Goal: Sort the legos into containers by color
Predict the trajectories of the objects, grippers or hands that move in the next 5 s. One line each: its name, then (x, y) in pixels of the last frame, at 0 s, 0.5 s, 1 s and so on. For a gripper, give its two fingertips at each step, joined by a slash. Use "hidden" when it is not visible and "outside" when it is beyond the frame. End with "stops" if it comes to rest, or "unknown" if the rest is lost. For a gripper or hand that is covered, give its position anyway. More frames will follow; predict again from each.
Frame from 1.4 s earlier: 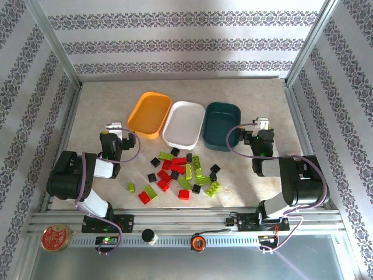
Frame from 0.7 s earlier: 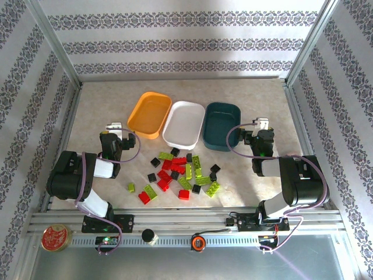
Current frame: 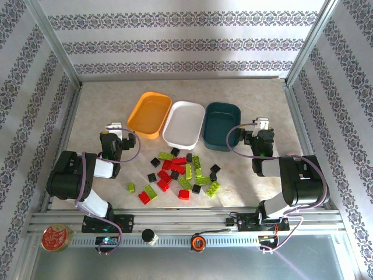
orange container: (149, 116) (149, 116) (150, 116) (150, 116) (141, 114) (132, 112) (126, 114) (124, 117) (124, 117) (119, 115) (127, 124)
dark teal container: (221, 127) (221, 127) (221, 127) (221, 127) (218, 125) (215, 123) stops
robot's left gripper: (110, 132)/(130, 131) (106, 127)/(126, 126) (95, 118)/(113, 109) (117, 109)/(128, 104) (125, 123)/(134, 118) (133, 129)/(141, 124) (134, 130)/(143, 126) (136, 107)/(146, 102) (132, 108)/(141, 102) (135, 112)/(137, 111) (144, 125)/(145, 125)
robot's right gripper: (243, 126)/(263, 127) (247, 121)/(267, 124) (264, 116)/(278, 130) (239, 120)/(255, 129) (228, 125)/(241, 131) (218, 122)/(230, 126) (219, 117)/(233, 121) (220, 120)/(235, 124) stops

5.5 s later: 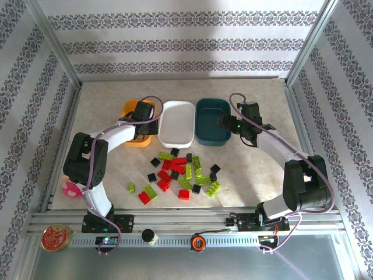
dark teal container: (213, 122) (218, 124) (221, 126) (224, 129) (224, 128) (220, 125) (218, 126) (216, 127) stops
robot's left gripper: (153, 128)/(154, 128) (146, 120)/(156, 119) (136, 138)/(154, 134) (136, 140)/(153, 138) (137, 142)/(152, 141) stops
robot's right gripper: (221, 121)/(237, 126) (219, 127)/(234, 131) (210, 159)/(226, 160) (226, 154)/(242, 160) (230, 137)/(240, 144) (232, 128)/(234, 129) (225, 129)/(240, 131) (216, 160)/(232, 163) (210, 164)/(224, 167) (213, 167)/(220, 168) (214, 136)/(220, 137)

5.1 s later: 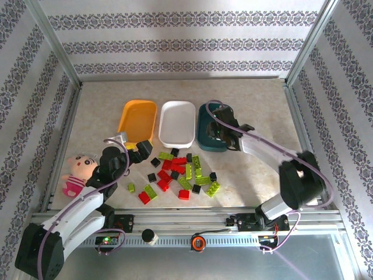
small green lego brick: (131, 187) (131, 187) (131, 187) (131, 187) hidden hidden hidden hidden (139, 117) stops
robot's left gripper: (135, 145)/(150, 142) (121, 156)/(135, 149) (121, 179)/(133, 172) (127, 191)/(134, 188) (132, 173)/(136, 172) (140, 122)/(144, 120) (138, 116)/(147, 112) (136, 122)/(148, 116) (131, 143)/(144, 137) stops
robot's right gripper: (211, 130)/(217, 131) (204, 129)/(217, 130) (208, 141)/(221, 142) (213, 139)/(226, 142) (214, 141)/(226, 143) (215, 142)/(227, 144) (201, 162)/(213, 162) (182, 191)/(193, 183) (178, 201)/(187, 190) (180, 201)/(188, 190) (178, 198)/(184, 190)

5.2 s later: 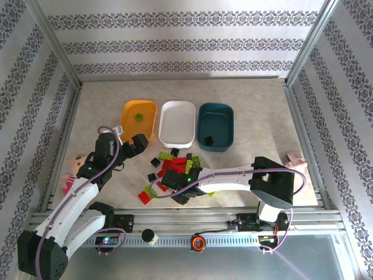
black lego brick: hidden hidden hidden (213, 176) (213, 176) hidden hidden hidden hidden (210, 124) (210, 124)
robot's left gripper: (130, 146)/(145, 139) (133, 147)/(148, 140) (133, 148)/(147, 141) (133, 148)/(147, 142) (134, 154)/(148, 148) (134, 155)/(148, 149) (134, 156)/(148, 149) (134, 156)/(148, 150) stops
robot's right gripper: (179, 197)/(183, 191) (177, 152)/(181, 150) (172, 122)/(179, 120) (184, 127)/(197, 124) (206, 169)/(219, 168) (208, 173)/(217, 172) (213, 168)/(217, 168) (211, 118)/(215, 118) (207, 115)/(217, 116) (198, 142)/(212, 140) (193, 172)/(205, 168)

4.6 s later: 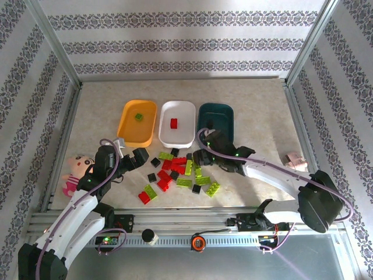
small green lego brick: (198, 173) hidden hidden hidden hidden hidden (141, 128) (141, 128) (141, 128) hidden hidden
red lego brick: (144, 198) (144, 198) (144, 198) (144, 198) (144, 198) (144, 198) (144, 198) hidden hidden hidden (186, 125)
robot's left gripper: (132, 159)/(147, 152) (131, 158)/(146, 152) (130, 158)/(145, 152) (118, 156)/(134, 149) (122, 162)/(138, 155) (134, 175)/(149, 172) (132, 194)/(147, 194) (138, 194)/(147, 195) (141, 190)/(147, 190) (158, 141)/(164, 141) (179, 115)/(185, 115)
robot's right gripper: (197, 155)/(210, 152) (193, 173)/(204, 170) (197, 171)/(201, 170) (156, 135)/(160, 134) (133, 123)/(142, 121) (146, 130)/(157, 127) (166, 139)/(177, 137) (170, 136)/(181, 134) (178, 134)/(189, 133) (192, 138)/(203, 137) (202, 149)/(213, 148)

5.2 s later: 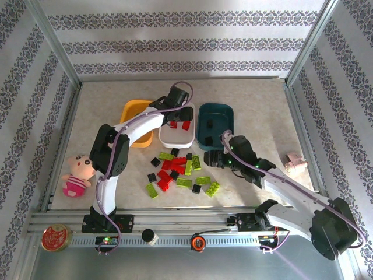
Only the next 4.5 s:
small green lego brick: hidden hidden hidden (141, 128) (141, 128) (142, 129) (146, 130) stops
long green lego brick: (196, 162) (196, 162) (196, 162) hidden hidden (149, 127) (132, 124) (131, 124) stops
robot's left gripper: (179, 115)/(189, 115) (170, 119)/(185, 118) (151, 141)/(166, 140) (141, 146)/(159, 144) (133, 148)/(151, 146) (125, 155)/(144, 152) (127, 162)/(146, 159) (139, 168)/(154, 167) (146, 174)/(158, 174) (145, 174)/(155, 174)
robot's right gripper: (205, 155)/(217, 155) (199, 171)/(211, 167) (194, 169)/(204, 164) (194, 166)/(200, 164) (190, 159)/(194, 157) (142, 125)/(146, 123) (134, 118)/(144, 115) (148, 125)/(159, 122) (175, 142)/(185, 139) (182, 141)/(192, 138)

